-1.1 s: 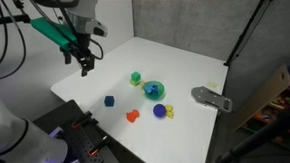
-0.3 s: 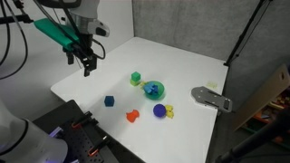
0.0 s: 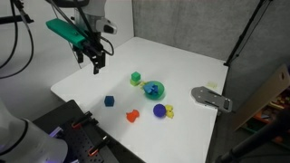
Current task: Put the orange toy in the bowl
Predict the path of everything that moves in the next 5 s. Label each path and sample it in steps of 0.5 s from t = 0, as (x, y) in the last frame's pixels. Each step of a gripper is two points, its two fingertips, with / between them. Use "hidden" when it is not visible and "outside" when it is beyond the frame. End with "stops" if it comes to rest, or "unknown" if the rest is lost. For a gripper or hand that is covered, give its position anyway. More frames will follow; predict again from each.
orange toy: (133, 116) (133, 116) (133, 116) (133, 116) (133, 116) (133, 116) (133, 116) (133, 116) (133, 116) (134, 115) (140, 106)
gripper: (95, 74)/(81, 64) (113, 70)/(100, 62) (132, 81)/(121, 74) (142, 97)/(133, 88) (143, 103)/(136, 94) (143, 104)/(136, 95) (143, 106)/(137, 96) (137, 112)/(131, 102) (135, 120)/(128, 111) (136, 121)/(132, 116) (142, 112)/(139, 108)

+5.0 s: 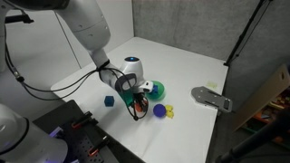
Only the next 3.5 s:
orange toy: (140, 106) (151, 94) (156, 90) stops
gripper: (142, 112)/(139, 108) (153, 100)/(151, 97) (159, 93)/(156, 90) (161, 94)/(158, 91) (164, 91)/(157, 85) (164, 88)/(157, 81) (154, 85)/(145, 78) (139, 79)/(130, 71)

